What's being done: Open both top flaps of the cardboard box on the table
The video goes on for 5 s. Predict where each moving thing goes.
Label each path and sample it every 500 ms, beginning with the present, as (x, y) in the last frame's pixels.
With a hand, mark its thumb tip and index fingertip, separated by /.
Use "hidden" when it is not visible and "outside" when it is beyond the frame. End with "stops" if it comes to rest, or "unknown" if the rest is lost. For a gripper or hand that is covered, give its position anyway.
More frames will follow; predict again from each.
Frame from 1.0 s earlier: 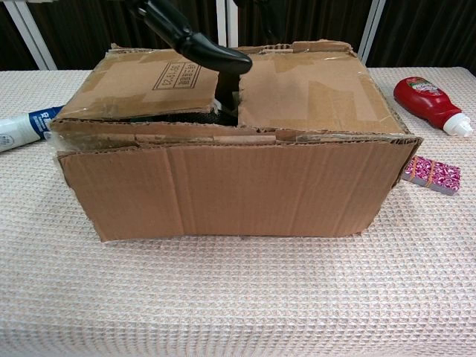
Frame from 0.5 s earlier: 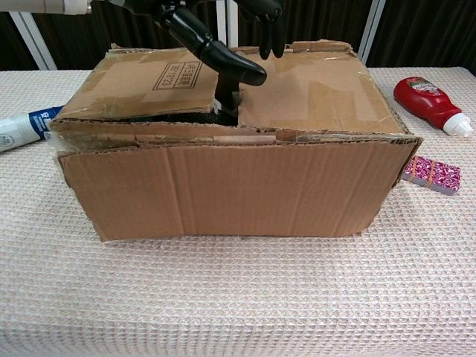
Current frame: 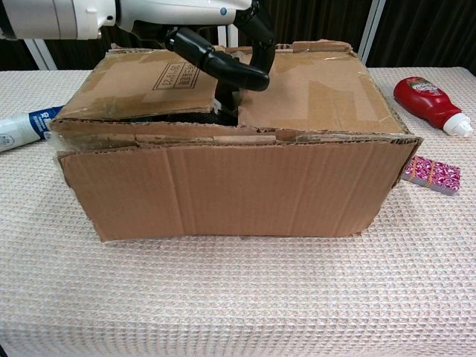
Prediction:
cardboard box: (233, 141) (233, 141) (215, 142) stops
left robot hand: (266, 83)/(260, 77) (239, 90)/(227, 94) (216, 82)/(196, 73) outside outside outside outside outside outside outside outside
right robot hand: outside outside outside outside outside outside outside outside (296, 24)/(231, 19) (214, 76)/(190, 102) (230, 61)/(224, 92)

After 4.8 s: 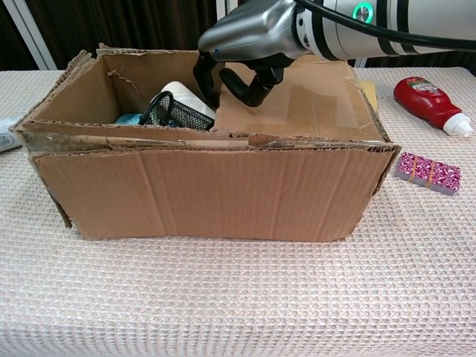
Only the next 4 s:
cardboard box: (210, 143) (220, 142) (239, 140) (251, 139) stops
right robot hand: (223, 72)/(215, 106) (241, 44)/(237, 72) outside outside outside outside outside outside outside

